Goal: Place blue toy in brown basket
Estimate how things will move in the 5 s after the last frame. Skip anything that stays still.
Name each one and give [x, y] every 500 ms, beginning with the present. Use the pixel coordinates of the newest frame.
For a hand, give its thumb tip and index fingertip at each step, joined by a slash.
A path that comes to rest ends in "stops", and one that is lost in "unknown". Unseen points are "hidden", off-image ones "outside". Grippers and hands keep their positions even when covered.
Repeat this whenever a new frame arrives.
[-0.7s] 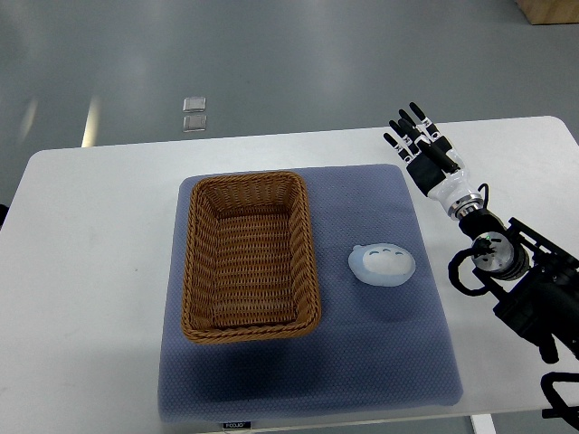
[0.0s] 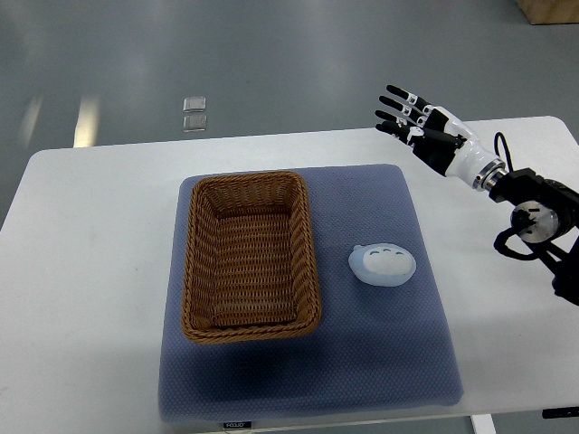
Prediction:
light blue plush toy: [382, 265] [382, 265] [382, 265] [382, 265] [380, 267] [375, 232] [369, 186] [314, 190] [225, 226] [235, 256] [232, 266]
five-fingered robot hand: [409, 136]/[388, 88] [411, 206]/[377, 153] [409, 266]/[365, 209] [392, 285]/[354, 228] [383, 292]/[350, 243] [374, 250]/[352, 206] [365, 197]/[355, 156] [307, 198]/[300, 157] [217, 235]/[206, 193] [228, 268]/[210, 226] [240, 251]/[205, 202]

